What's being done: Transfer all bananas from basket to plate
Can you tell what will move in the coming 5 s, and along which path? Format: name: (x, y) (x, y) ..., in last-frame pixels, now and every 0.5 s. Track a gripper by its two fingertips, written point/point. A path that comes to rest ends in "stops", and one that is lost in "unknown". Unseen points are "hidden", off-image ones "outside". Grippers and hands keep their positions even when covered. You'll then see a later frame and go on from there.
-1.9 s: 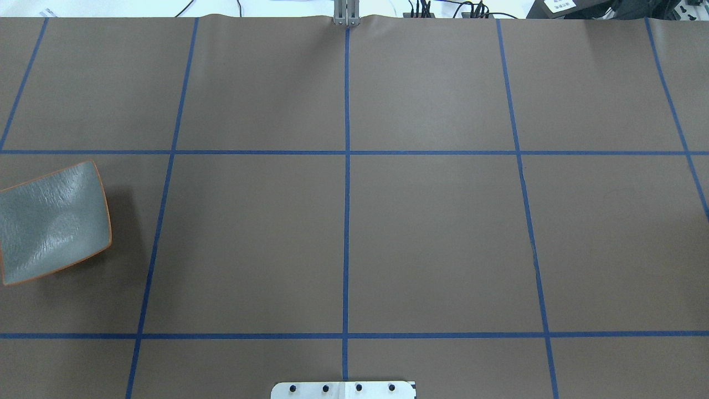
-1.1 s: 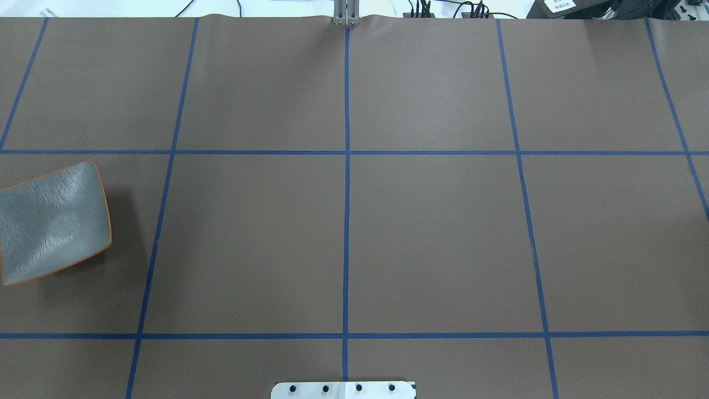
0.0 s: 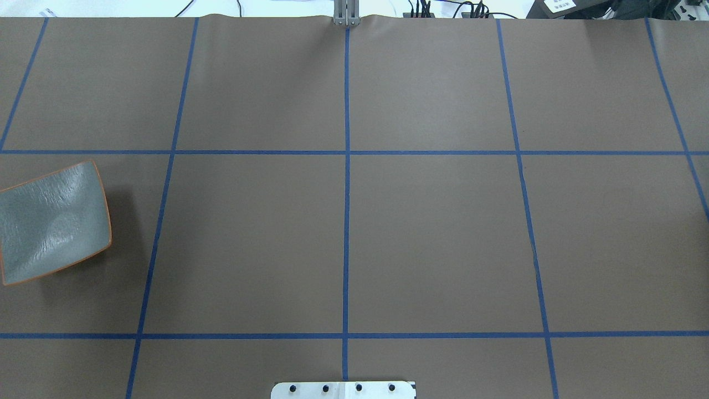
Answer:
yellow banana: hidden hidden hidden (581, 77) (458, 100) (375, 127) (351, 133) (333, 137) (331, 135) (325, 136) (296, 147)
robot's left gripper: outside outside outside/(8, 105) (125, 91)/(163, 82) (232, 93)/(269, 81) (270, 96)/(305, 82) (295, 101)/(328, 84) (321, 117)/(352, 98) (325, 120)/(353, 102) (334, 118)/(349, 109) (331, 121)/(343, 114)
robot's right gripper: outside outside outside (561, 79)/(576, 85) (438, 111)/(455, 117) (365, 140)/(381, 148) (338, 152)/(354, 160) (323, 151)/(339, 158) (321, 148)/(337, 156) (320, 146)/(336, 154) (325, 133)/(358, 150)

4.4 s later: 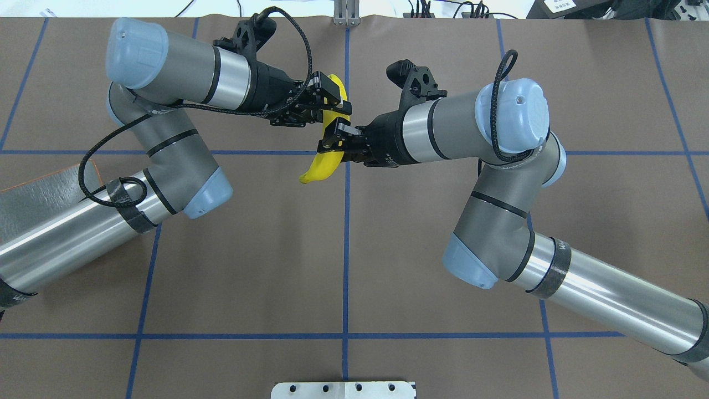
yellow banana: (331, 134) (302, 145) (267, 156) (149, 165) (79, 179) (72, 197) (65, 216) (61, 223) stops
robot's left gripper: (332, 119)/(351, 107) (336, 119)/(347, 112) (269, 139)/(280, 132) (136, 145)/(146, 138) (58, 167)/(69, 162) (26, 188)/(38, 183) (16, 192)/(38, 182) (11, 190)/(43, 176) (21, 178)/(53, 165) (23, 177)/(54, 163) (25, 175)/(57, 161)
robot's right gripper: (320, 148)/(337, 155) (320, 135)/(347, 148) (378, 131)/(410, 150) (424, 117)/(454, 138) (436, 114)/(466, 135) (446, 111)/(475, 133) (456, 113)/(486, 134) (500, 104)/(529, 125) (621, 116)/(655, 129) outside outside

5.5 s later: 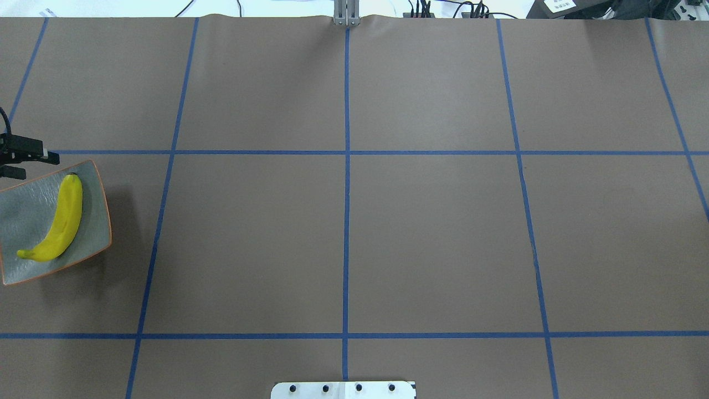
robot's left gripper: (27, 174)/(58, 160) (27, 173)/(59, 160) (29, 171)/(60, 158) (29, 170)/(60, 157) (28, 171)/(59, 158) (27, 170)/(58, 157) (25, 173)/(55, 160) (25, 173)/(56, 160) (28, 172)/(59, 159) (30, 170)/(60, 157) (47, 155)/(76, 140)

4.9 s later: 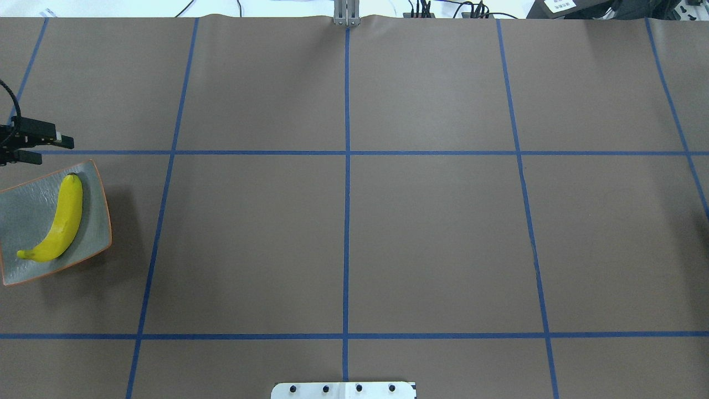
yellow banana: hidden (680, 73) (509, 80) (399, 119) (356, 138) (346, 140) (339, 141) (340, 142) (339, 144) (308, 153) (241, 161)
robot's left gripper: (42, 159)/(72, 145) (94, 113)/(121, 93) (150, 88)/(177, 62) (207, 97)/(235, 69) (266, 116)/(296, 87) (312, 136)/(344, 105) (323, 136)/(353, 105) (329, 134)/(356, 107) (345, 134)/(358, 120) (337, 136)/(350, 123) (256, 158)/(268, 148)
robot's right gripper: outside (696, 82)/outside (499, 84)/(516, 93) (396, 126)/(415, 133) (349, 150)/(369, 156) (341, 148)/(360, 156) (334, 146)/(352, 155) (332, 146)/(351, 155) (328, 143)/(356, 157) (345, 142)/(386, 163) (383, 136)/(422, 157)

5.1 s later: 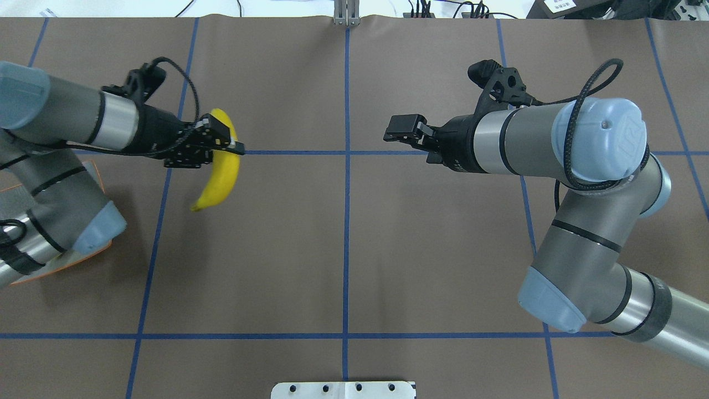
yellow banana: (222, 162) (106, 156) (42, 167) (14, 187) (5, 196) (9, 201) (15, 207) (43, 209) stops
robot's left gripper: (237, 158)/(249, 149) (117, 155)/(129, 150) (54, 166)/(68, 163) (24, 187)/(39, 182) (11, 195)/(28, 191) (20, 200)/(36, 196) (27, 205)/(43, 201) (29, 208)/(51, 203) (30, 206)/(62, 199) (45, 188)/(76, 180) (63, 170)/(94, 160)
robot's right gripper: (387, 136)/(426, 156) (399, 134)/(438, 154) (409, 137)/(446, 157) (410, 140)/(448, 160) (411, 139)/(449, 158) (412, 139)/(450, 158) (413, 140)/(450, 159) (412, 141)/(450, 160) (416, 138)/(453, 157) (464, 139)/(502, 154) (598, 144)/(635, 154)

